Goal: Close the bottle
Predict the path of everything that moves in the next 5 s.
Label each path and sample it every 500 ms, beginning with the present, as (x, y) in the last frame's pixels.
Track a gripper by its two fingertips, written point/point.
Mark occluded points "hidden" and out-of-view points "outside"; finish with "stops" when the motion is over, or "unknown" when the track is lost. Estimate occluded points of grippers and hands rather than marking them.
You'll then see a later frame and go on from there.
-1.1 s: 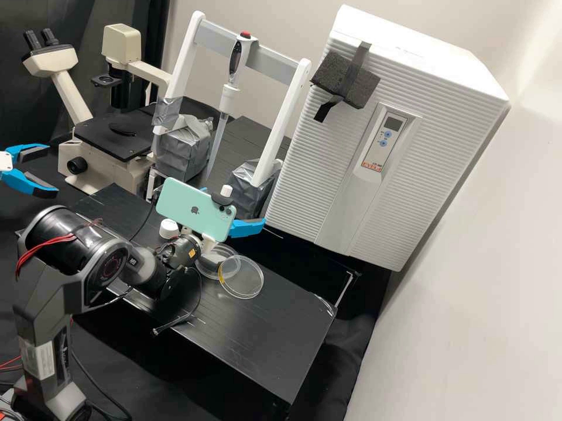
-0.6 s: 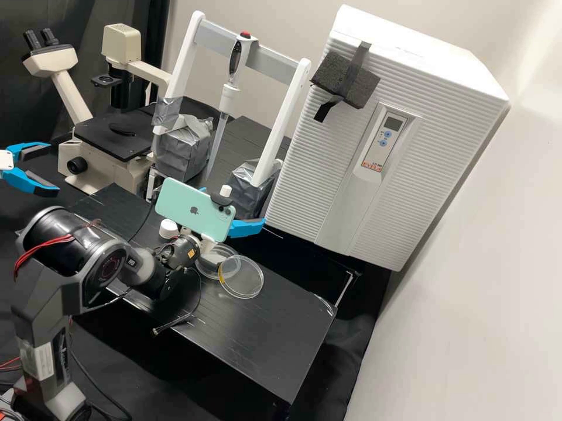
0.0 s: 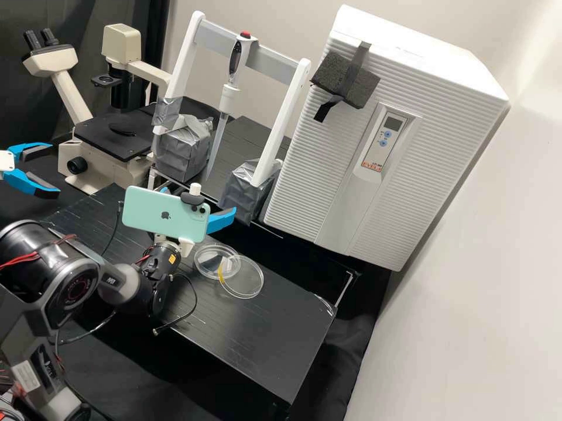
robot's right gripper: (238, 212)/(161, 189) (225, 225)/(144, 204) (195, 218)/(177, 214) (191, 218)/(173, 213) (220, 228)/(139, 211) (218, 221)/(135, 206) (210, 221)/(126, 207) (179, 217)/(160, 214) (182, 218)/(164, 214) (186, 218)/(167, 214) (188, 219)/(170, 214)

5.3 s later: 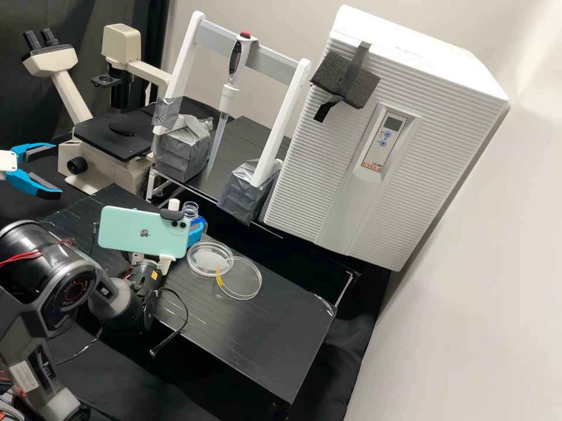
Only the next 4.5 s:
robot's right gripper: (180, 218)/(162, 214) (183, 218)/(164, 214) (188, 219)/(170, 214) (188, 219)/(170, 214) (197, 196)/(179, 191) (200, 186)/(182, 182) (201, 190)/(184, 186) (203, 192)/(187, 188) (230, 204)/(155, 185) (230, 206)/(155, 187)

